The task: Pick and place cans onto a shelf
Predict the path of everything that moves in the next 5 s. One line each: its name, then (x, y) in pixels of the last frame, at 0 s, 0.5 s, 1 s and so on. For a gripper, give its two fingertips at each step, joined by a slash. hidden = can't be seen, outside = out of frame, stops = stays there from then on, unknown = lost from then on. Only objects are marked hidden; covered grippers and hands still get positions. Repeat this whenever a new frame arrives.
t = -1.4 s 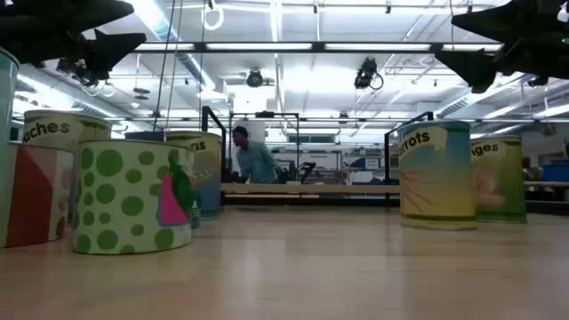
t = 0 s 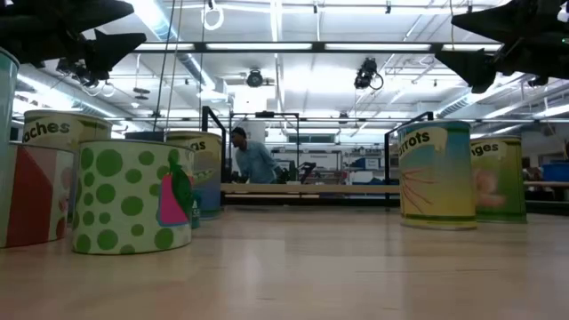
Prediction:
green oranges can: (492, 180) (492, 180) (492, 180) (492, 180) (492, 180) (492, 180) (492, 180) (492, 180) (496, 180) (501, 179) (507, 179)
robot's left gripper: (145, 37)/(133, 9) (145, 37)/(133, 9) (145, 37)/(133, 9) (142, 26)/outside (142, 28)/outside (145, 36)/(131, 6) (144, 34)/(133, 7) (142, 31)/(133, 5) (140, 26)/(132, 1) stops
robot's right gripper: (448, 23)/(434, 55) (448, 23)/(434, 55) (450, 12)/(442, 35) (434, 18)/(436, 50) (426, 8)/(425, 39) (397, 50)/(397, 75) (405, 83)/(406, 95) (419, 118)/(429, 124) (450, 151)/(467, 150) (464, 155)/(481, 157) (503, 159)/(512, 158)

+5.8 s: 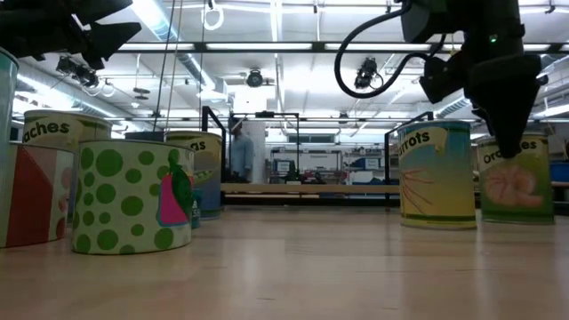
green oranges can: (516, 179) (453, 137) (405, 136) (372, 148) (373, 159) (372, 161) (370, 162) stops
robot's right gripper: (511, 158)/(505, 158) (443, 111)/(441, 120) (376, 109)/(368, 112) (375, 139)/(365, 142) (379, 147)/(365, 144) (377, 150)/(367, 144) (376, 153)/(370, 148) (374, 154)/(371, 149) (375, 152)/(371, 147) (372, 135)/(371, 130) (345, 126)/(344, 128)

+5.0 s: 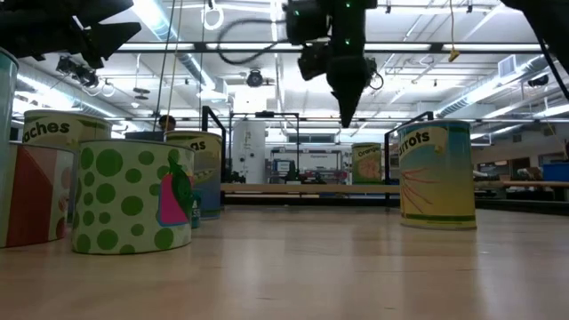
yellow and blue carrots can: (437, 175) (441, 175) (446, 175) (472, 174) (498, 173) (525, 172) (502, 174) (478, 176) (391, 140) (377, 140) (381, 156)
robot's right gripper: (345, 126)/(344, 128) (356, 143)/(368, 147) (402, 156)/(409, 160) (472, 142)/(454, 147) (499, 141)/(464, 141) (494, 140)/(469, 148) (538, 172)/(501, 176) (506, 182)/(476, 183) (394, 142)/(385, 148) (379, 146)/(374, 148) (383, 159)/(377, 157)

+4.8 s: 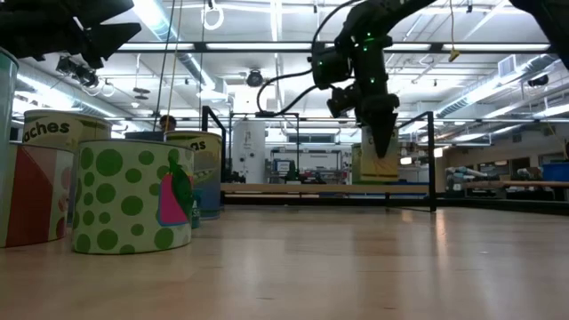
blue and yellow peas can: (193, 175) (193, 175) (193, 175) (193, 175) (193, 175) (193, 175) (193, 175) (193, 175) (195, 175) (214, 174) (257, 123)
robot's right gripper: (381, 157)/(376, 158) (386, 160)/(377, 154) (389, 159)/(379, 151) (372, 136)/(364, 130) (297, 112)/(295, 115) (242, 66)/(245, 81) (174, 97)/(181, 105) (156, 104)/(164, 110) (170, 154)/(176, 150) (188, 165)/(192, 162) (248, 114)/(246, 112)

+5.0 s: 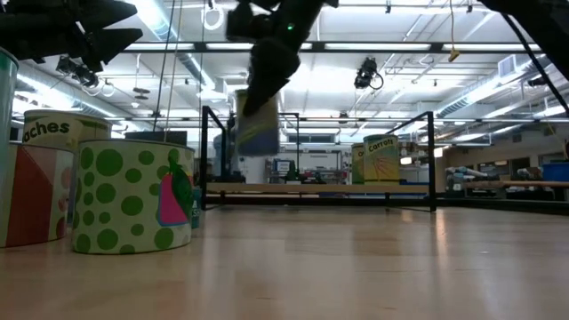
blue and yellow peas can: (257, 123) (305, 144) (319, 163) (331, 163) (340, 164) stops
robot's left gripper: (142, 32)/(136, 10) (143, 35)/(137, 13) (143, 36)/(138, 14) (143, 36)/(138, 15) (143, 36)/(138, 15) (143, 36)/(138, 15) (143, 36)/(138, 15) (143, 36)/(138, 15) (143, 37)/(138, 15) (147, 48)/(134, 24) (136, 65)/(114, 43)
robot's right gripper: (248, 114)/(246, 112) (293, 138)/(296, 139) (308, 160)/(312, 160) (328, 166)/(331, 162) (333, 166)/(336, 160) (320, 145)/(323, 139) (328, 147)/(329, 139) (338, 158)/(337, 146) (320, 140)/(320, 127) (288, 112)/(286, 104) (281, 103)/(279, 95)

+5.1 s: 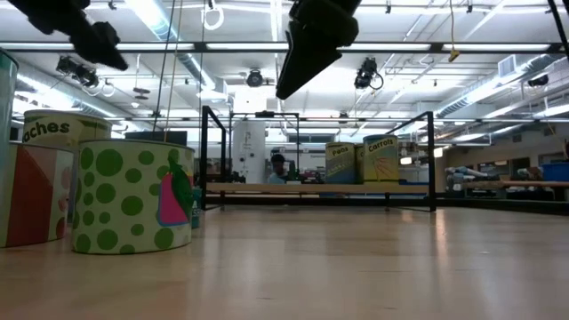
peaches can: (67, 171) (67, 171) (69, 171) (116, 172) (162, 174) (209, 175) (235, 176) (269, 176) (276, 176) stops
robot's left gripper: (124, 69)/(100, 46) (40, 126)/(11, 107) (48, 167)/(21, 157) (89, 189)/(69, 191) (155, 194)/(144, 196) (190, 180)/(185, 178) (208, 170)/(207, 167) (233, 159)/(233, 156) (225, 157)/(223, 153) (199, 109)/(196, 101) (188, 122)/(183, 114)
robot's right gripper: (281, 99)/(279, 91) (280, 130)/(276, 114) (277, 118)/(275, 108) (297, 131)/(291, 119) (327, 144)/(316, 130) (337, 128)/(330, 119) (342, 108)/(341, 106) (307, 103)/(305, 104) (271, 90)/(274, 99) (249, 114)/(253, 114) (255, 128)/(259, 130)

